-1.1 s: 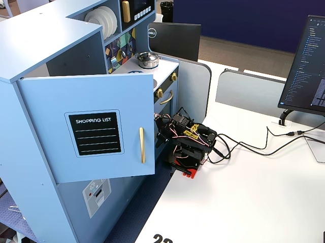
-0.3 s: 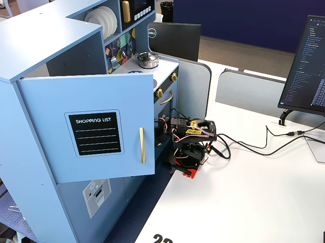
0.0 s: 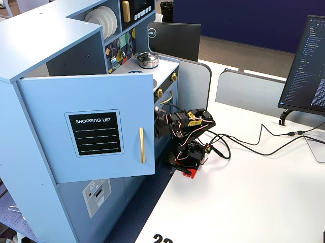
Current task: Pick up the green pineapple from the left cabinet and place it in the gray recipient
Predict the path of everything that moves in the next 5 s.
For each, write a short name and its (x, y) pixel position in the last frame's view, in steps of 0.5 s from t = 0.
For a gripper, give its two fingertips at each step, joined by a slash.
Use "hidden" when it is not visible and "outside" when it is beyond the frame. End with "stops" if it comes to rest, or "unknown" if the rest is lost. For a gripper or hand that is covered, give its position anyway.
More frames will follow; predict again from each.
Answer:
green toy pineapple: hidden hidden hidden hidden hidden hidden hidden (122, 74) (114, 77) hidden hidden
black robot gripper: (133, 138)/(135, 141) (121, 127)/(124, 139) (118, 127)/(122, 141) (110, 124)/(113, 137) (104, 129)/(106, 136) (110, 111)/(111, 117) (115, 93)/(116, 99) (121, 75)/(122, 81) (120, 82)/(122, 90) (138, 108)/(140, 116) (150, 141)/(152, 143)

